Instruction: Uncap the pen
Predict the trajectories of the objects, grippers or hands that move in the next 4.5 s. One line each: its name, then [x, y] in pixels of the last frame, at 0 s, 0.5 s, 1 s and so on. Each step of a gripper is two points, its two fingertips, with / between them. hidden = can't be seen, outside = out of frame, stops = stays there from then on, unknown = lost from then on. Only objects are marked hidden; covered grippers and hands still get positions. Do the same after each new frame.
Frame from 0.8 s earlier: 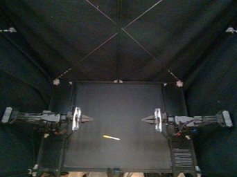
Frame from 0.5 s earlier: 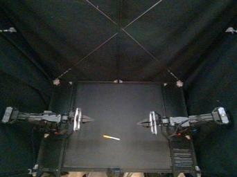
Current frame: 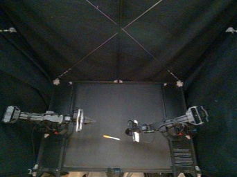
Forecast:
white pen body with orange tip: [113, 138] [113, 138] [113, 138] [112, 139] [110, 133] [109, 124] [107, 122] [108, 121] [111, 121] [113, 121]
orange pen cap: [107, 137] [107, 137] [106, 137] [106, 139] [104, 133] [102, 123] [100, 121] [101, 120] [100, 120] [98, 120]
left gripper: [96, 120]/[96, 122] [96, 121]/[96, 122] [96, 121]/[96, 122] [96, 121]/[96, 122] [100, 119]/[99, 125] [102, 118]/[101, 125] [101, 117]/[101, 124] [101, 118]/[101, 122] [100, 119]/[100, 121] [98, 119]/[98, 121]
right gripper: [125, 131]/[125, 133] [119, 134]/[119, 138] [115, 136]/[115, 140] [114, 138]/[114, 140] [113, 132]/[113, 134] [113, 123]/[113, 125] [112, 121]/[112, 123] [112, 120]/[112, 122] [115, 120]/[115, 122] [118, 121]/[118, 123]

